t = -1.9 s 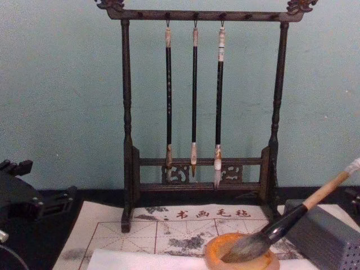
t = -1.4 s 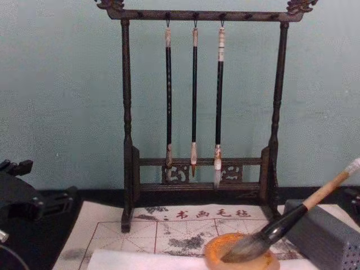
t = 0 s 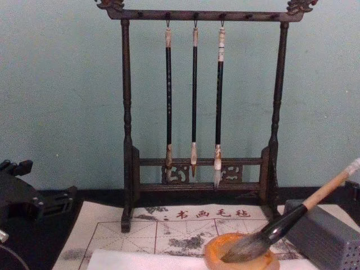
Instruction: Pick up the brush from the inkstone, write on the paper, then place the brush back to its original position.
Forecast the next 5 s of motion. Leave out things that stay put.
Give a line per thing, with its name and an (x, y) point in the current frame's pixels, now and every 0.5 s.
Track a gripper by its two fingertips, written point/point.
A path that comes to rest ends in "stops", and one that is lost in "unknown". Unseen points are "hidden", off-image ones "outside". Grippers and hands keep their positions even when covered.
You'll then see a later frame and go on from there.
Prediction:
large calligraphy brush with wooden handle: (289, 216) (289, 216) (289, 216) (289, 216) (289, 216) (289, 216) (289, 216) (290, 215) (290, 215) (291, 197) (295, 175)
right gripper: (346, 187)/(359, 209) (337, 175)/(359, 201) (326, 165)/(359, 192) (315, 161)/(350, 190) (310, 161)/(343, 190) (311, 162)/(342, 189) (317, 169)/(338, 184) (321, 173)/(333, 178) (321, 174)/(331, 177) (321, 151)/(331, 154) (321, 121)/(332, 124)

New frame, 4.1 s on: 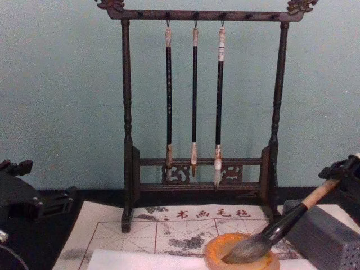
large calligraphy brush with wooden handle: (290, 215) (292, 191) (297, 170) (303, 167) (310, 186) (317, 212) (322, 235) (322, 245) (322, 256) (321, 262) (321, 266)
right gripper: (321, 174)/(331, 177) (321, 143)/(332, 146) (321, 114)/(332, 116) (322, 100)/(332, 104) (325, 112)/(333, 116) (329, 131)/(335, 137) (333, 149)/(336, 156) (331, 159)/(335, 167) (330, 169)/(334, 178) (328, 175)/(333, 185) (328, 180)/(332, 190)

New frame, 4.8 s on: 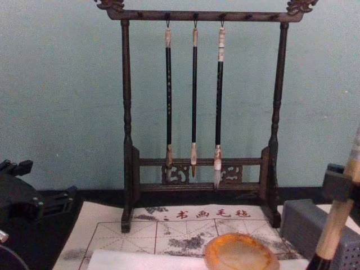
large calligraphy brush with wooden handle: (319, 264) (324, 268) (327, 269) (331, 269) (327, 248) (317, 202) (304, 177) (298, 173) (294, 179) (291, 189) (290, 195)
right gripper: (327, 178)/(331, 187) (330, 184)/(333, 194) (332, 189)/(336, 200) (336, 186)/(341, 196) (337, 158)/(343, 167) (331, 122)/(339, 127) (320, 106)/(330, 110) (318, 113)/(329, 116) (318, 128)/(329, 131) (316, 142)/(327, 144) (317, 152)/(327, 153)

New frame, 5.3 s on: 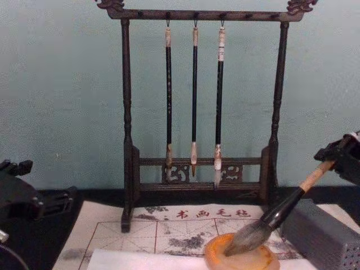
large calligraphy brush with wooden handle: (290, 199) (289, 204) (288, 205) (288, 207) (288, 209) (288, 213) stops
right gripper: (317, 156)/(327, 157) (316, 161)/(326, 163) (315, 163)/(326, 165) (314, 165)/(325, 167) (310, 162)/(332, 174) (305, 155)/(341, 180) (303, 152)/(343, 181) (307, 153)/(346, 181) (325, 163)/(359, 190) (319, 176)/(336, 189) (312, 198)/(322, 203)

